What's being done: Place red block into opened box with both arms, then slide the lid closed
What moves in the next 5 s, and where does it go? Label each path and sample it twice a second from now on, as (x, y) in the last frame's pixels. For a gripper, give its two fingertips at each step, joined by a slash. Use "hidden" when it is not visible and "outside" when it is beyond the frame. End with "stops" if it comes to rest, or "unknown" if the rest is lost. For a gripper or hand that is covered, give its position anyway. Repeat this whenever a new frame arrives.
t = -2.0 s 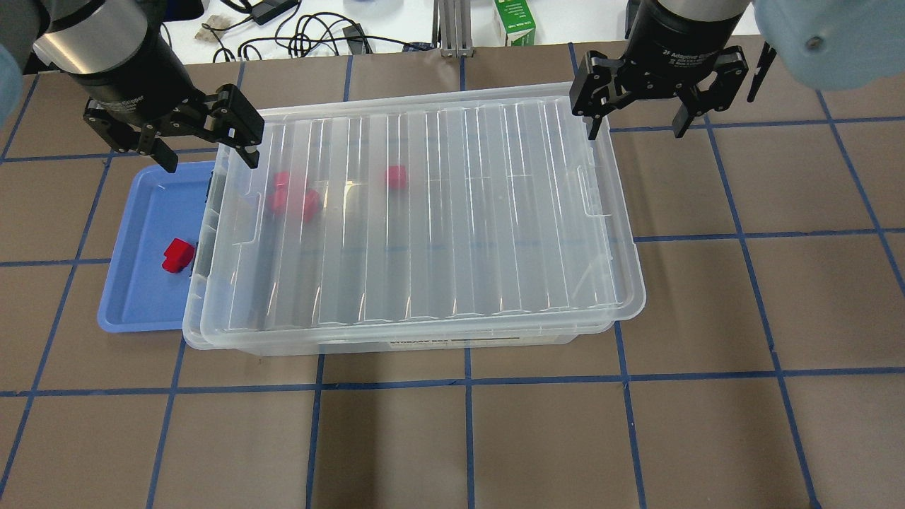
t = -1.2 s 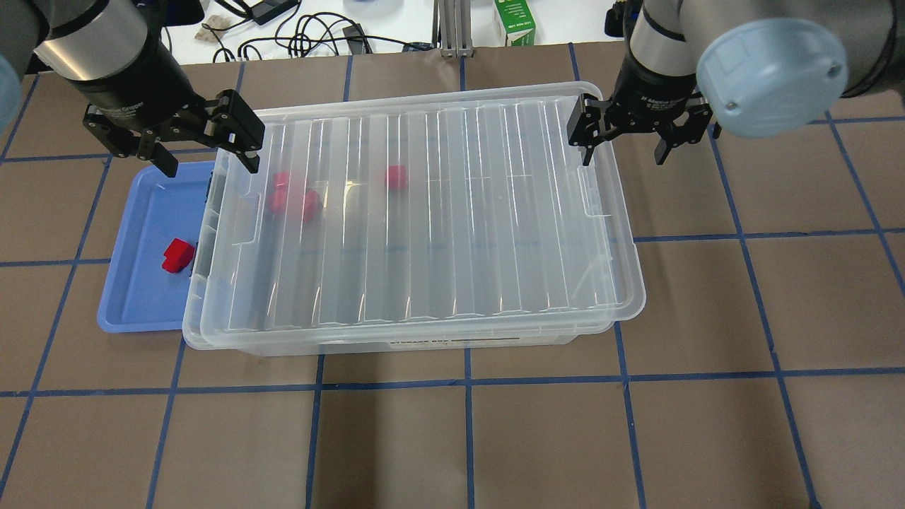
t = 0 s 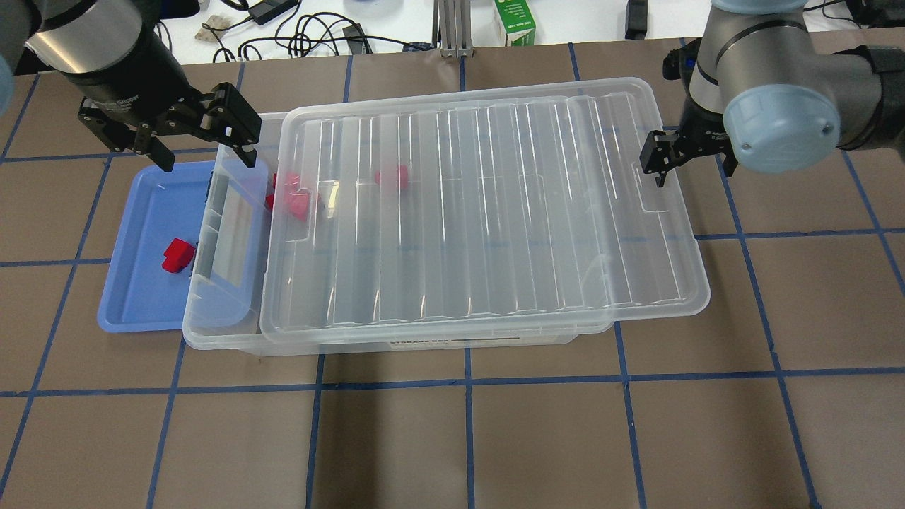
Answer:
clear plastic lid: (477, 209) (519, 207) (537, 205) (543, 204) stops
red block: (178, 255) (178, 255) (178, 255) (178, 255) (178, 255) (178, 255) (180, 255) (171, 249) (144, 220) (167, 215) (223, 233)
robot's left gripper: (176, 165)/(251, 161) (154, 166)/(226, 165) (73, 195)/(133, 197) (67, 223)/(112, 233) (97, 240)/(136, 250) (139, 251)/(176, 258) (171, 249)/(204, 257) (181, 249)/(194, 253) (142, 218)/(157, 222) (178, 185)/(197, 186) (244, 220)/(264, 219)
robot's right gripper: (662, 181)/(724, 172) (709, 181)/(773, 173) (726, 182)/(791, 173) (733, 179)/(798, 170) (734, 154)/(804, 147) (684, 140)/(759, 137) (666, 144)/(741, 141) stops

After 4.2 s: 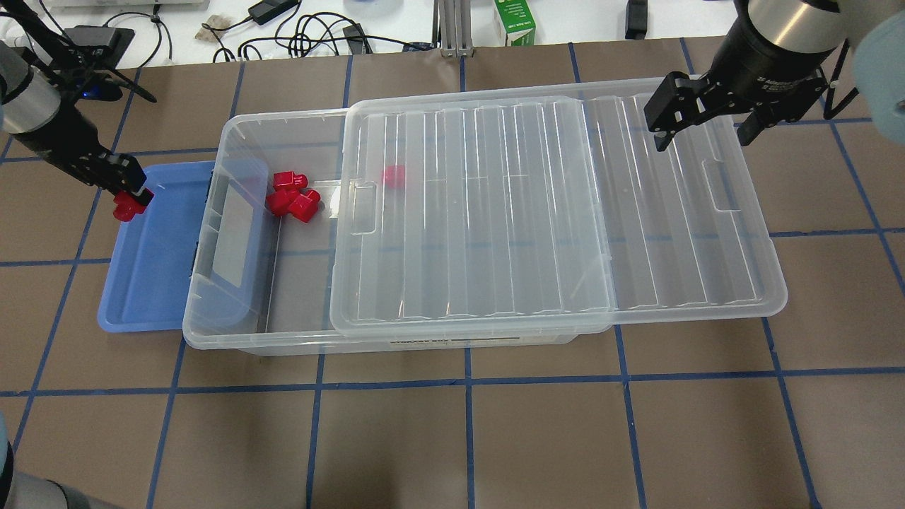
clear plastic lid: (546, 204) (546, 204) (546, 204) (546, 204) (546, 204) (546, 204) (546, 204) (546, 204) (542, 204) (511, 207) (460, 211)
red block: (130, 204) (187, 222) (244, 240) (283, 259) (287, 267) (291, 271) (295, 275) (303, 283) stops
robot's left gripper: (135, 201)/(151, 204) (211, 193)/(231, 193) (256, 230)/(276, 229) (280, 258)/(300, 256) (283, 266)/(302, 265) (288, 270)/(307, 268) (290, 272)/(309, 271) (275, 267)/(316, 264) (241, 224)/(297, 220) (200, 193)/(266, 188) (190, 190)/(261, 187)
robot's right gripper: (661, 144)/(738, 139) (661, 145)/(738, 141) (661, 147)/(737, 142) (682, 142)/(758, 137) (770, 147)/(845, 139) (806, 161)/(879, 153) (803, 190)/(873, 184) (773, 215)/(835, 211) (764, 217)/(825, 213) (725, 220)/(784, 218) (664, 216)/(723, 213)

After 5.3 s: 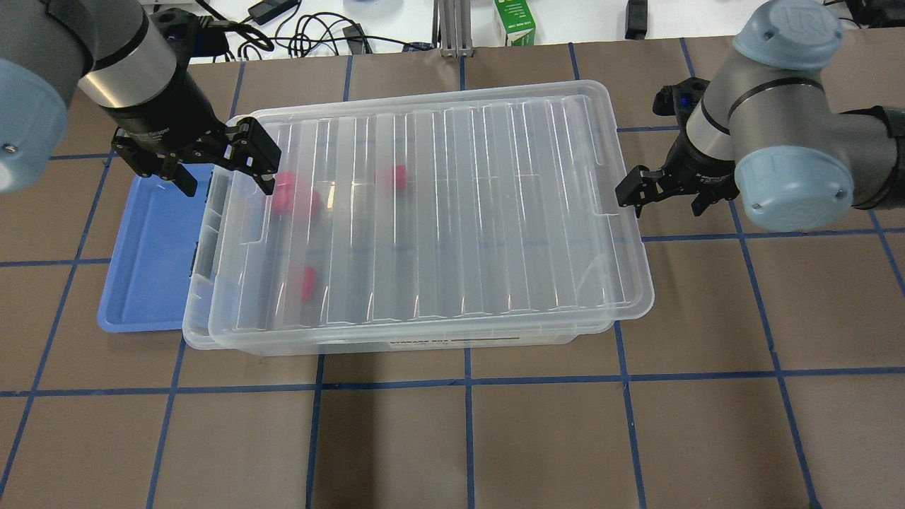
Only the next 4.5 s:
robot's right gripper: (635, 214)/(693, 211) (631, 203)/(690, 200) (633, 154)/(702, 150) (609, 148)/(684, 145) stops

